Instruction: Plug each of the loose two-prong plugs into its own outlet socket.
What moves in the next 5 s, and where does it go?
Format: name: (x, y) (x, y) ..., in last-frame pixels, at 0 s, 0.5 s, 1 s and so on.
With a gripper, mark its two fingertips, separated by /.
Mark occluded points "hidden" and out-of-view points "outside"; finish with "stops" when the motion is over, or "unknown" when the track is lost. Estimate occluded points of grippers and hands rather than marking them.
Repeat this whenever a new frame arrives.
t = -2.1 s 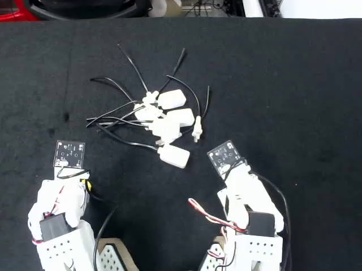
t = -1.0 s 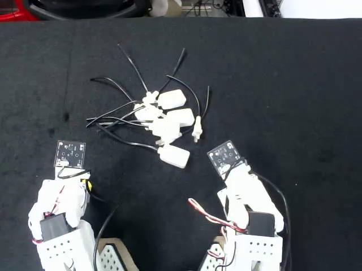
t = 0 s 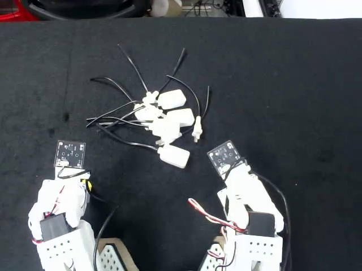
right gripper: (225, 182)/(231, 179) (223, 182)/(228, 179) (220, 182)/(226, 178) (220, 182)/(226, 178) (219, 181)/(225, 178) (219, 181)/(225, 178) (220, 179)/(226, 175) (219, 151)/(226, 147) (213, 130)/(220, 127) (211, 127)/(223, 123) (195, 120)/(211, 115)

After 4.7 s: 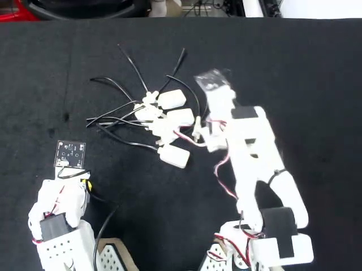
left gripper: (88, 184)/(81, 183) (88, 184)/(81, 183) (93, 183)/(86, 182) (114, 167)/(107, 164) (135, 151)/(129, 146) (149, 147)/(143, 141) (144, 140)/(137, 135) (127, 136)/(119, 134) (89, 160)/(82, 159) (69, 177)/(63, 177) (67, 186)/(60, 186)
right gripper: (204, 126)/(219, 121) (188, 117)/(205, 111) (208, 111)/(225, 107) (222, 121)/(239, 118) (237, 130)/(254, 129) (243, 134)/(260, 134) (243, 134)/(260, 134) (214, 140)/(230, 135) (177, 154)/(189, 143) (162, 165)/(172, 150) (150, 173)/(158, 157)

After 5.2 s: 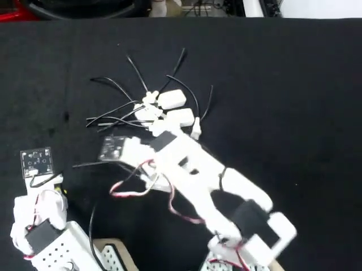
left gripper: (64, 190)/(58, 191) (63, 193)/(57, 193) (71, 188)/(63, 188) (112, 160)/(94, 160) (137, 156)/(115, 150) (140, 185)/(123, 166) (132, 203)/(124, 176) (119, 204)/(120, 176) (126, 203)/(125, 177) (136, 195)/(130, 174) (143, 185)/(131, 172)
right gripper: (144, 177)/(151, 160) (132, 177)/(134, 159) (144, 176)/(146, 157) (199, 162)/(209, 150) (231, 154)/(248, 147) stops

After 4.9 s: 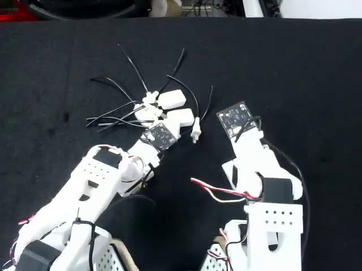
white outlet socket with black cord: (179, 117) (179, 117) (179, 117) (179, 117) (179, 117) (179, 117) (179, 117) (179, 118) (177, 119) (174, 121) (171, 123)
white outlet socket with black cord: (165, 128) (165, 128) (165, 128) (165, 128) (165, 128) (165, 128) (165, 128) (164, 129) (161, 130) (158, 131) (157, 132)
left gripper: (144, 185)/(131, 172) (142, 186)/(128, 172) (115, 169)/(92, 167) (110, 178)/(86, 177) (111, 185)/(88, 182) (114, 188)/(90, 183) (117, 189)/(93, 183) (117, 189)/(93, 183) (117, 191)/(94, 184) (116, 191)/(94, 184) (116, 184)/(93, 179)
right gripper: (231, 157)/(246, 149) (225, 147)/(244, 141) (204, 129)/(228, 123) (195, 118)/(220, 114) (189, 122)/(212, 119) (185, 129)/(205, 125) (187, 131)/(204, 127) (189, 132)/(201, 128) (189, 132)/(199, 129) (182, 129)/(192, 125) (165, 130)/(174, 124)

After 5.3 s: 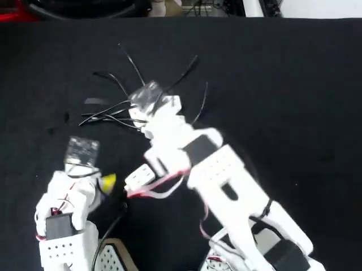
left gripper: (115, 174)/(91, 171) (132, 151)/(101, 149) (120, 157)/(92, 157) (88, 159)/(63, 165) (89, 167)/(64, 171) stops
right gripper: (155, 138)/(162, 132) (141, 163)/(148, 156) (146, 167)/(153, 159) (151, 166)/(159, 159) (148, 168)/(156, 161) stops

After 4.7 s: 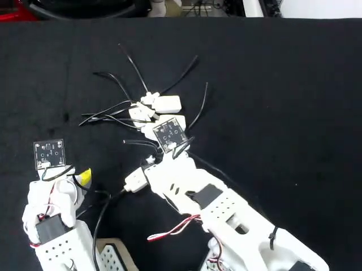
white two-prong plug with black cord: (150, 164) (150, 165) (149, 167) (150, 165) (149, 167) (148, 169) (146, 171) (147, 172) hidden hidden hidden
left gripper: (90, 168)/(66, 171) (90, 168)/(66, 171) (90, 168)/(66, 171) (90, 168)/(66, 171) (90, 168)/(66, 171) (90, 168)/(66, 171) (91, 168)/(66, 171) (119, 185)/(97, 175) (145, 188)/(127, 171) (149, 188)/(135, 173) (132, 183)/(120, 171)
right gripper: (148, 168)/(156, 161) (147, 169)/(155, 163) (146, 170)/(154, 164) (148, 169)/(156, 163) (146, 171)/(154, 165) (145, 173)/(153, 167) (147, 177)/(155, 163) (199, 160)/(213, 147) (213, 161)/(229, 149) stops

